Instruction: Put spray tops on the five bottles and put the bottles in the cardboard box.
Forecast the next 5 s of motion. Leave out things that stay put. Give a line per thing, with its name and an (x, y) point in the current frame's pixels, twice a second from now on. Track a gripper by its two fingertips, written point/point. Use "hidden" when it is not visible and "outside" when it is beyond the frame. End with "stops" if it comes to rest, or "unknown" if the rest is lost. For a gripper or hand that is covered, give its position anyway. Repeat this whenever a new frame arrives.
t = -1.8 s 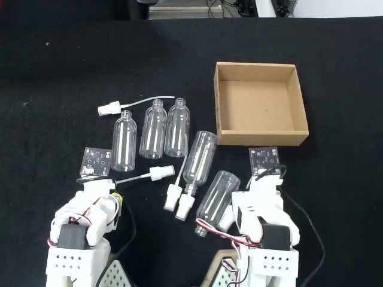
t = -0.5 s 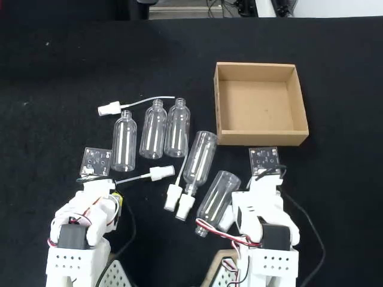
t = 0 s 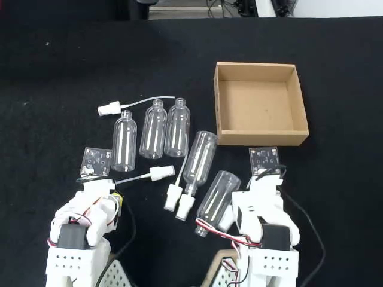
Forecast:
clear plastic bottle: (217, 202) (217, 202) (217, 202) (217, 202) (217, 202) (217, 202) (217, 202) (217, 202) (217, 201) (219, 199) (242, 194)
white spray top with tube: (236, 206) (236, 206) (236, 206) (237, 206) (238, 206) (238, 206) (238, 206) (238, 208) (244, 213) (260, 219) (263, 224)
right gripper: (256, 190)/(263, 190) (256, 190)/(263, 190) (256, 190)/(263, 190) (248, 176)/(257, 165) (245, 166)/(257, 144) (251, 176)/(269, 142) (232, 202)/(239, 165) (219, 215)/(214, 179) (219, 215)/(212, 183) (220, 211)/(217, 186) (238, 201)/(244, 183)

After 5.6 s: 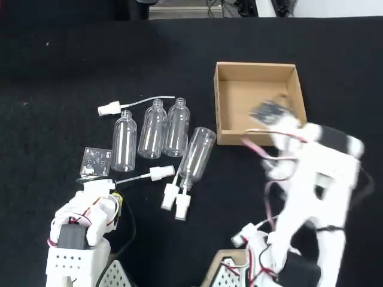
clear plastic bottle: (285, 184) (267, 194) (249, 203) (230, 199) (272, 189) (272, 193) (255, 190) (263, 187) (273, 186) stops
white spray top with tube: (256, 227) (244, 213) (232, 198) (212, 178) stops
left gripper: (108, 196)/(115, 197) (108, 196)/(115, 197) (108, 196)/(115, 197) (108, 196)/(115, 197) (108, 196)/(115, 197) (108, 196)/(115, 197) (80, 192)/(87, 193) (97, 168)/(113, 172) (147, 187)/(163, 196) (158, 189)/(177, 198) (157, 187)/(173, 195)
right gripper: (273, 183)/(295, 177) (255, 193)/(277, 185) (237, 202)/(259, 194) (218, 197)/(239, 187) (260, 182)/(283, 180) (261, 186)/(284, 184) (243, 183)/(267, 180) (251, 179)/(275, 178) (261, 177)/(285, 178) stops

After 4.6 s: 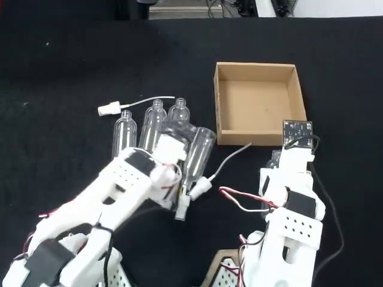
clear plastic bottle: (275, 185) (275, 185) (275, 185) (275, 185) (274, 185) (274, 185) (274, 185) (274, 185) (272, 185) (268, 186) (265, 186)
white spray top with tube: hidden hidden (166, 173) (143, 173) (105, 172) (66, 171) (52, 172) (53, 176) (55, 179) (58, 182) (58, 187)
left gripper: (159, 188)/(177, 197) (156, 187)/(172, 195) (154, 185)/(166, 192) (129, 184)/(140, 190) (89, 183)/(99, 190) (49, 182)/(59, 190) (33, 180)/(42, 189) (33, 178)/(41, 188) (34, 178)/(40, 189) (36, 179)/(39, 190) (36, 179)/(36, 191)
right gripper: (263, 176)/(287, 178) (263, 176)/(287, 178) (263, 176)/(287, 178) (263, 176)/(287, 178) (263, 176)/(287, 178) (263, 176)/(287, 178) (263, 176)/(287, 178) (263, 176)/(287, 178) (260, 177)/(284, 177) (256, 177)/(280, 177) (253, 177)/(277, 176)

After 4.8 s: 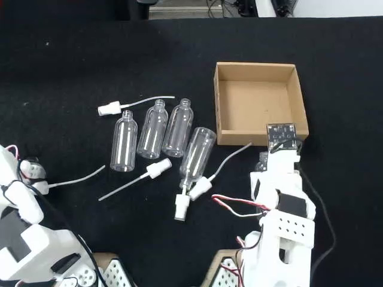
clear plastic bottle: (265, 186) (265, 186) (257, 172) (239, 154) (203, 137) (210, 137) (207, 138) (201, 140) (199, 146) stops
white spray top with tube: (59, 184) (56, 192) (57, 167) (66, 129) (110, 80) (151, 67) (160, 65) (149, 68) (166, 73) (184, 80) (197, 96)
left gripper: (36, 179)/(38, 191) (35, 179)/(33, 191) (41, 137)/(46, 143) (56, 86)/(69, 86) (99, 49)/(115, 50) (140, 34)/(159, 35) (149, 31)/(169, 32) (133, 33)/(156, 33) (151, 39)/(174, 41) (176, 47)/(196, 52) (195, 70)/(214, 78)
right gripper: (253, 177)/(277, 176) (253, 177)/(277, 176) (242, 162)/(267, 158) (221, 143)/(248, 135) (183, 128)/(212, 119) (191, 127)/(221, 120) (187, 127)/(218, 120) (181, 130)/(211, 119) (176, 134)/(204, 120) stops

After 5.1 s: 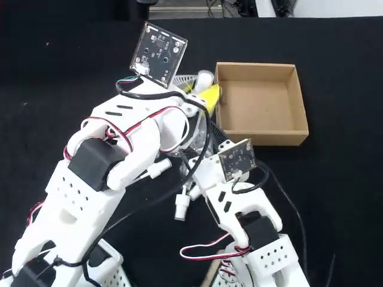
clear plastic bottle: (200, 145) (201, 144) (201, 144) (233, 134) (240, 113) (240, 90) (240, 74) (247, 69) (295, 73) (371, 101) (376, 124)
white spray top with tube: (200, 100) (199, 119) (199, 123) (233, 111) (243, 89) (245, 65) (247, 48) (254, 44) (305, 49) (381, 77) hidden
left gripper: (199, 77)/(217, 85) (179, 76)/(209, 86) (141, 73)/(175, 82) (110, 109)/(133, 113) (106, 122)/(126, 125) (107, 126)/(126, 130) stops
right gripper: (178, 135)/(206, 120) (179, 134)/(207, 119) (180, 134)/(208, 119) (212, 121)/(245, 114) (222, 102)/(254, 98) (225, 81)/(254, 79) (228, 65)/(255, 65) (235, 59)/(262, 61) (284, 64)/(309, 70) (363, 91)/(382, 106) (371, 116)/(382, 134)

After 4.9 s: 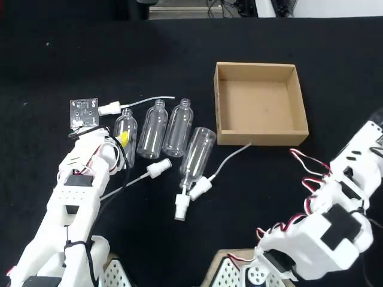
clear plastic bottle: (377, 121) (372, 136) (369, 145) (367, 150) (368, 153) (369, 151) (369, 149) (371, 147) (371, 146) stops
right gripper: (372, 114)/(382, 132) (367, 126)/(381, 145) (364, 134)/(379, 152) (363, 138)/(378, 159) (364, 138)/(379, 164) (366, 136)/(381, 161) (367, 135)/(382, 160) (371, 131)/(382, 155) (372, 130)/(382, 154) (370, 129)/(382, 152) (368, 128)/(382, 150)

